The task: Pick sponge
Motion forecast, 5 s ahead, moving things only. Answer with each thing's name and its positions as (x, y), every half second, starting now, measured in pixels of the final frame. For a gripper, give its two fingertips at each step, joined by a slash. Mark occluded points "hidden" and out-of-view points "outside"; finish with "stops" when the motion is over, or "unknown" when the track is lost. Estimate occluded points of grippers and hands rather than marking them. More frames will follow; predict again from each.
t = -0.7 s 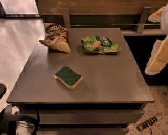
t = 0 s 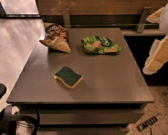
white robot gripper: (147, 19)/(145, 72) (138, 26)/(134, 75) (128, 32)/(124, 78) (116, 38)/(113, 82) (109, 42)/(107, 86) (106, 47)/(102, 89) (99, 52)/(92, 93) (92, 56)/(84, 95) (88, 60)/(77, 97) (85, 62)/(72, 98) (82, 64)/(68, 99)

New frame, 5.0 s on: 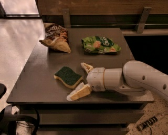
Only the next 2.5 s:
green and yellow sponge: (69, 77) (69, 77) (68, 77) (67, 77) (67, 77) (65, 65)
white robot gripper: (82, 64)/(68, 99) (79, 66)/(65, 98) (75, 68)/(64, 91) (72, 70)/(64, 86) (72, 70)/(64, 85) (70, 57)/(63, 75)

